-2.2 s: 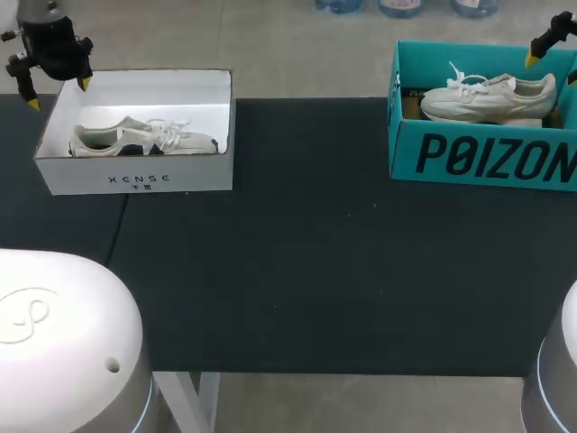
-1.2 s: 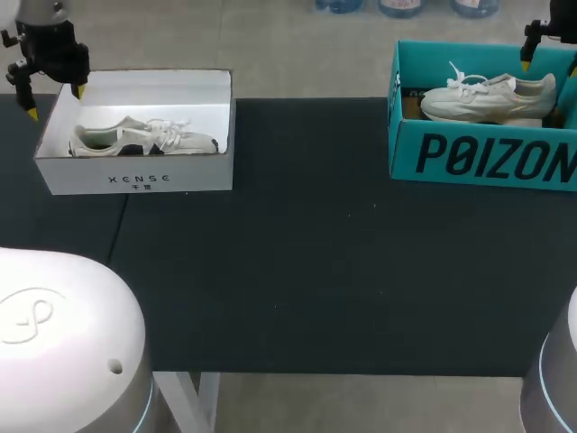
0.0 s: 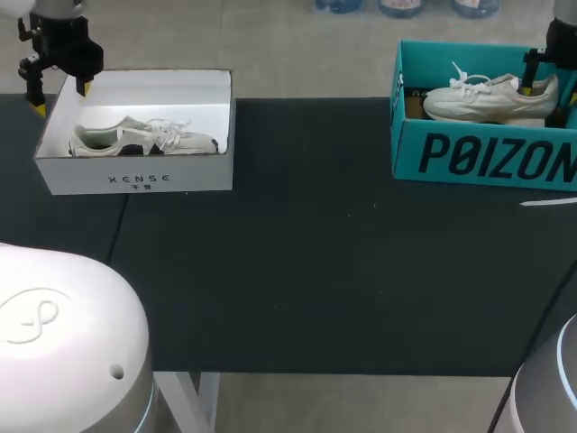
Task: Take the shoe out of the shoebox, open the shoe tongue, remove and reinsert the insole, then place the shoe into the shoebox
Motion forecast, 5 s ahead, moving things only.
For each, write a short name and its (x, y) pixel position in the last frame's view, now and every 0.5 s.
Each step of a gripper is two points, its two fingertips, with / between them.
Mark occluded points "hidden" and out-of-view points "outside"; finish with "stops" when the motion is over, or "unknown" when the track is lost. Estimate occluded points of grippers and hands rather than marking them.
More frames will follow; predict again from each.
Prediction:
white sneaker: (491, 100) (491, 91) (491, 83) (490, 59) (490, 49) (489, 62) (488, 79) (427, 120) (375, 171) (336, 224) (312, 249)
blue insole: hidden hidden hidden hidden hidden hidden hidden hidden (365, 198) (343, 227) hidden
robot's left gripper: (79, 96)/(44, 114) (82, 96)/(46, 113) (80, 101)/(44, 120) (78, 107)/(42, 127) (69, 110)/(32, 131) stops
robot's right gripper: (528, 98)/(567, 102) (538, 102)/(555, 102) (545, 92)/(549, 93) (547, 51)/(551, 52) (551, 37)/(555, 37) (555, 55)/(560, 55) (556, 65)/(561, 65) (498, 105)/(504, 105) (459, 160)/(464, 161) (423, 217)/(428, 217) (393, 235)/(397, 236)

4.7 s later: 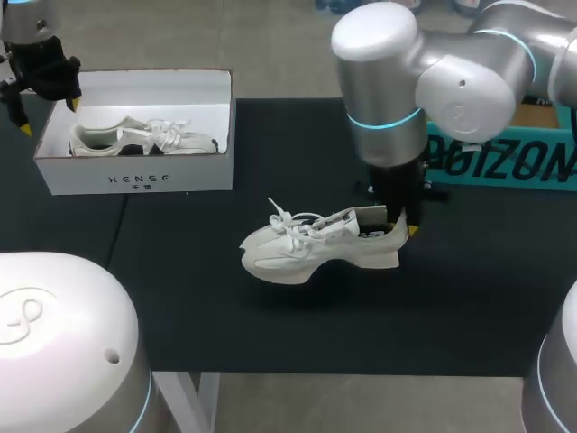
white sneaker: (322, 244) (306, 253) (295, 252) (301, 242) (307, 240) stops
robot's right gripper: (406, 231)/(410, 232) (385, 237)/(390, 238) (370, 244)/(375, 245) (375, 234)/(379, 235) (381, 233)/(385, 234) (382, 242)/(395, 244) (362, 204)/(404, 213) (368, 184)/(415, 194) (430, 200)/(481, 194) (437, 209)/(476, 191) (439, 210)/(457, 180)

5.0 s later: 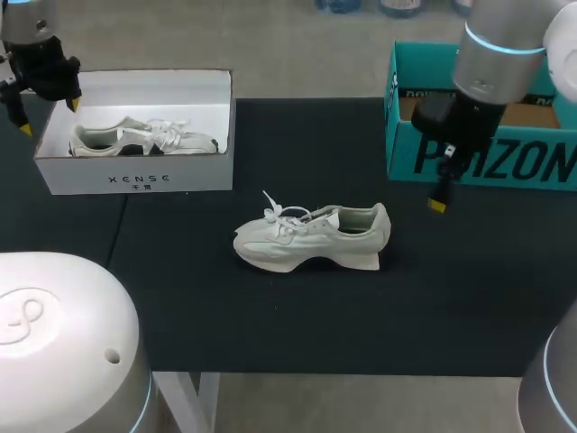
robot's left gripper: (69, 111)/(31, 132) (69, 111)/(31, 132) (69, 111)/(31, 132) (69, 111)/(31, 132) (69, 111)/(31, 132) (69, 111)/(31, 132) (69, 111)/(31, 132) (69, 111)/(31, 132) (69, 111)/(31, 132) (80, 115)/(54, 143) (128, 123)/(128, 158)
robot's right gripper: (439, 210)/(457, 180) (425, 208)/(423, 174) (439, 214)/(418, 177) (431, 224)/(418, 187) (413, 250)/(408, 212) (384, 262)/(383, 225) (365, 262)/(363, 229) stops

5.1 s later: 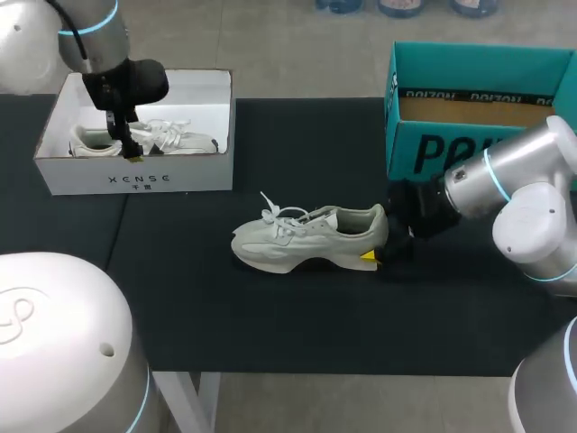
robot's left gripper: (133, 124)/(138, 159) (142, 125)/(168, 152) (142, 134)/(182, 147) (186, 151)/(230, 156) (233, 162)/(276, 170) (242, 164)/(286, 169) (276, 190)/(321, 196) (302, 200)/(345, 208) (301, 215)/(344, 224) (294, 212)/(325, 217) (306, 214)/(306, 214)

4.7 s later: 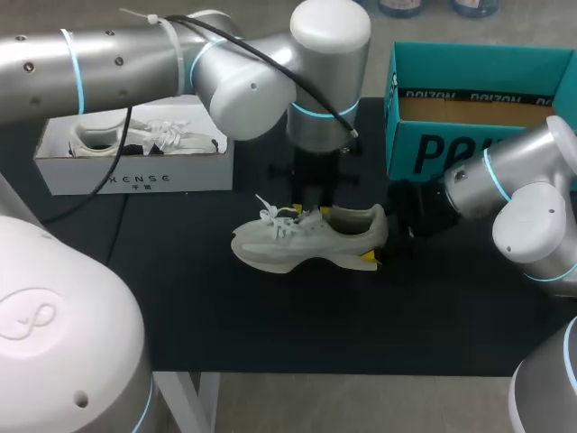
robot's left gripper: (301, 211)/(319, 212) (293, 218)/(294, 218) (250, 221)/(251, 221) (257, 194)/(286, 195) (281, 170)/(323, 189) (293, 161)/(310, 179) (307, 175)/(307, 175) (310, 188)/(310, 188) (313, 185)/(313, 185) (322, 189)/(322, 189) (335, 212)/(335, 212)

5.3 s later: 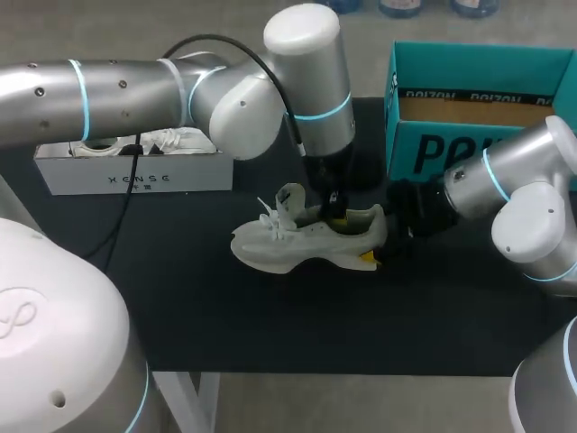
blue insole: hidden hidden hidden hidden hidden hidden (317, 234) (309, 221) (317, 204) (343, 173) (369, 141)
robot's left gripper: (342, 222)/(342, 222) (333, 233)/(333, 233) (326, 253)/(326, 253) (322, 246)/(320, 259) (320, 247)/(320, 251) (323, 245)/(323, 245) (323, 232)/(323, 232) (303, 219)/(303, 220) (315, 201)/(315, 201) (349, 182)/(349, 182) (384, 124)/(384, 124)

